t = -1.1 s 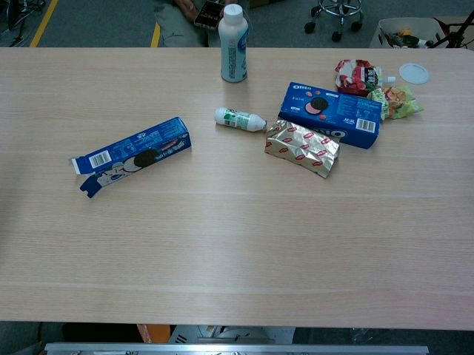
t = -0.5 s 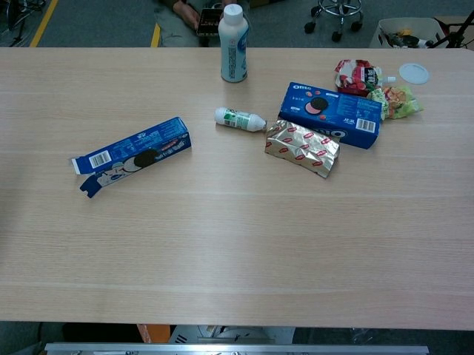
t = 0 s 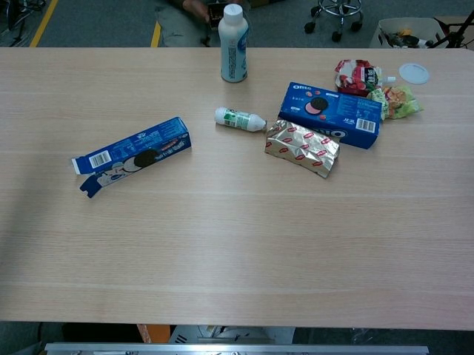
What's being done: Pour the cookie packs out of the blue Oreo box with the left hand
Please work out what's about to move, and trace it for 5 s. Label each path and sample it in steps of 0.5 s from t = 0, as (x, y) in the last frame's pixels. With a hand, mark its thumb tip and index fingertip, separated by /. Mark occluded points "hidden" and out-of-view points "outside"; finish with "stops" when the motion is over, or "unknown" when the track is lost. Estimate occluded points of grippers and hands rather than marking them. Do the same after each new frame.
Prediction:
long open blue Oreo box: (133, 154) (133, 154) (133, 154) (133, 154) (141, 151) (155, 147) (183, 129) (204, 112) (210, 102) (215, 98) (221, 92)
blue cookie pack with white lettering: hidden hidden hidden hidden hidden hidden hidden hidden (165, 170) (148, 191) (148, 191)
five-fingered robot hand: outside (90, 147)/(107, 81) (123, 171)/(157, 105) (141, 167)/(160, 113) (150, 162)/(162, 118) (166, 155)/(171, 122) (193, 134)/(193, 100) (212, 117)/(205, 80) (217, 106)/(207, 68) (221, 106)/(216, 66) (227, 104)/(226, 62)

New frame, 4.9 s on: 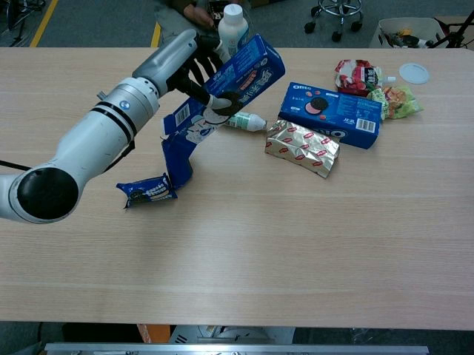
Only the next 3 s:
long open blue Oreo box: (223, 92) (211, 94) (186, 110) (171, 121) (168, 118) stops
dark blue cookie pack: (177, 162) (169, 158) stops
five-fingered robot hand: (230, 103)/(227, 61) (216, 107)/(221, 66) (187, 123)/(201, 89) (172, 133)/(187, 104) (164, 131)/(184, 90) (114, 129)/(132, 63) (51, 129)/(55, 55)

